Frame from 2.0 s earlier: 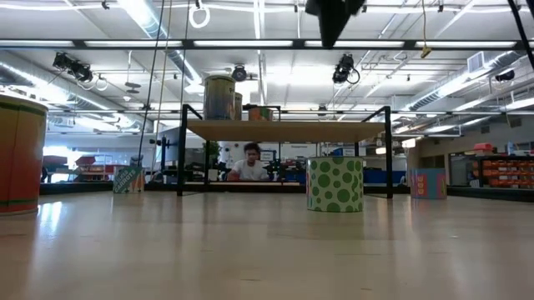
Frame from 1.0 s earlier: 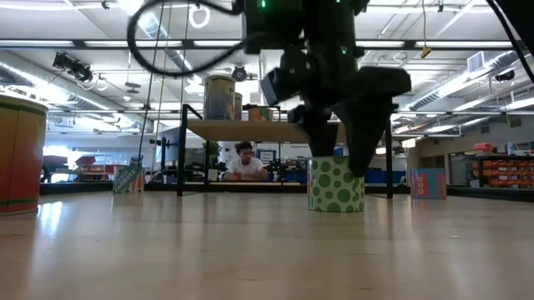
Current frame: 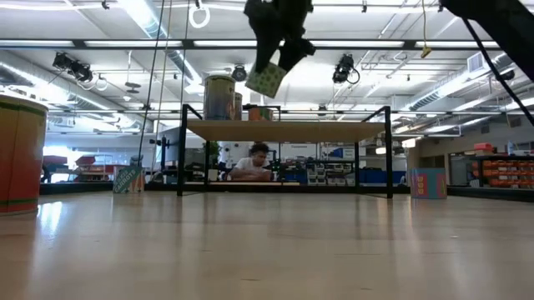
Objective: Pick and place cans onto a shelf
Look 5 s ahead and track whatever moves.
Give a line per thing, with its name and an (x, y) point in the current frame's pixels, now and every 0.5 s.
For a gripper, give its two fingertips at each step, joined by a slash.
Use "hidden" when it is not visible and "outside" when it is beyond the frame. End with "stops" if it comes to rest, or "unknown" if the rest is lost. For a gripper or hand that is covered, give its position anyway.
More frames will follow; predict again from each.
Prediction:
green polka-dot can: (265, 79) (265, 94) (264, 109) (264, 109) (261, 109) stops
robot's right gripper: (260, 73)/(277, 82) (256, 95)/(272, 101) (253, 97)/(271, 103) (283, 89)/(295, 90) (277, 103)/(289, 103) (273, 97)/(285, 99) (252, 71)/(267, 78) (254, 100)/(269, 104) (257, 104)/(272, 106) (263, 101)/(277, 104) (260, 93)/(275, 98)

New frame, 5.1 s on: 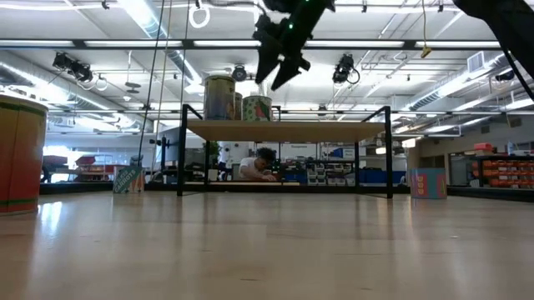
blue and pink can: (428, 183) (428, 183) (428, 183) (428, 183) (428, 183) (430, 183) (434, 184) (436, 182) (381, 130) (313, 97) (300, 118)
robot's right gripper: (257, 82)/(273, 88) (305, 45)/(320, 54) (397, 78)/(407, 87) (412, 125)/(451, 131) (420, 162)/(457, 169) (442, 174)/(457, 177) (445, 174)/(453, 176) (451, 171)/(452, 171) (399, 95)/(400, 95) (320, 92)/(321, 92) (310, 112)/(311, 112)

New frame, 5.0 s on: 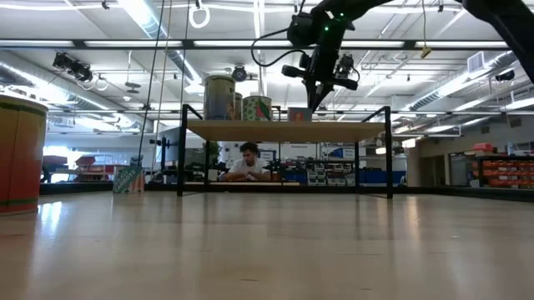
sliced carrots can: (128, 179) (128, 179) (128, 179) (128, 179) (128, 179) (128, 179) (128, 179) (128, 179) (128, 179) (128, 179) (112, 179)
robot's left gripper: outside outside outside outside outside outside (121, 63)/(152, 59) (131, 111)/(140, 112) (118, 162)/(117, 167) (123, 171)/(120, 178) (120, 178)/(120, 178)
robot's right gripper: (310, 112)/(311, 112) (309, 111)/(313, 112) (309, 110)/(314, 111) (294, 105)/(301, 106) (300, 114)/(307, 115) (292, 93)/(299, 95) (319, 14)/(324, 18) outside outside (364, 1)/(369, 5) (355, 12)/(359, 16)

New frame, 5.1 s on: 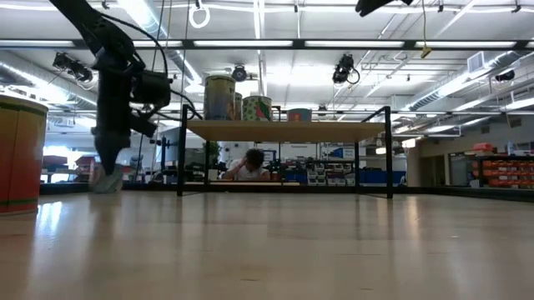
sliced carrots can: (106, 178) (151, 151) (196, 124) (257, 158) (274, 179) (277, 183) (277, 183) (277, 183) (281, 183) (290, 56) (299, 85)
robot's left gripper: (111, 173)/(111, 173) (108, 124)/(108, 124) (190, 113)/(190, 113) (262, 150)/(261, 150) (270, 155)/(261, 158) (196, 81)/(178, 71) (139, 78)/(133, 70) (145, 92)/(142, 85) (145, 92)/(145, 85) (156, 60)/(160, 51) (162, 46)/(170, 38)
robot's right gripper: (356, 12)/(360, 16) (357, 15)/(360, 19) (352, 3)/(352, 8) outside/(375, 4) (406, 29)/(401, 38) (361, 60)/(345, 78) (289, 120)/(272, 135) (261, 147)/(254, 158) (278, 182)/(272, 189) (286, 55)/(285, 74) (300, 84)/(307, 92)

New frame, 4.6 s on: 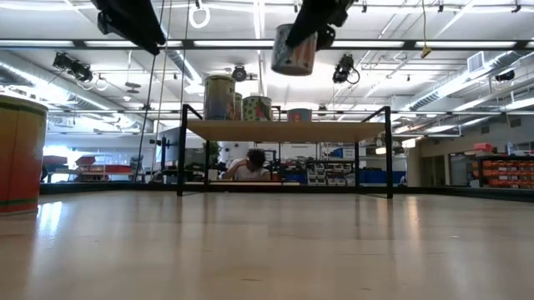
sliced carrots can: (294, 50) (300, 94) (303, 111) stops
robot's left gripper: (159, 54)/(164, 44) (163, 46)/(171, 38) (162, 46)/(171, 38) (162, 46)/(171, 38) (162, 46)/(171, 38) (162, 46)/(171, 38) (163, 45)/(172, 37) (166, 42)/(176, 34) stops
robot's right gripper: (289, 48)/(291, 63) (299, 97)/(306, 104) (293, 108)/(303, 113) (287, 86)/(298, 93) (325, 100)/(335, 100) (316, 105)/(327, 108) (280, 64)/(292, 73) (255, 91)/(269, 98) (261, 100)/(274, 103) (264, 86)/(278, 90) (260, 89)/(274, 94)

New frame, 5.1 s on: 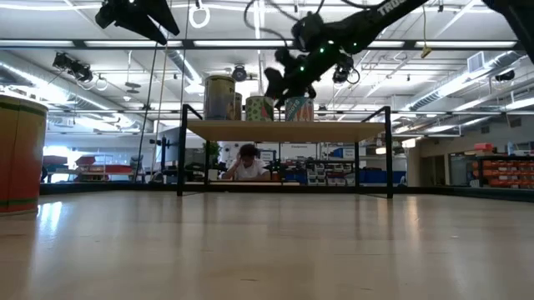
robot's left gripper: (167, 43)/(178, 34) (168, 48)/(180, 40) (168, 48)/(180, 40) (169, 48)/(180, 40) (169, 50)/(181, 42) (170, 49)/(181, 42) (173, 39)/(184, 30) (170, 33)/(179, 22) stops
robot's right gripper: (261, 102)/(275, 105) (261, 106)/(274, 108) (267, 110)/(280, 112) (269, 102)/(283, 104) (261, 110)/(273, 113) (265, 112)/(277, 114) (264, 70)/(276, 76) outside outside outside outside

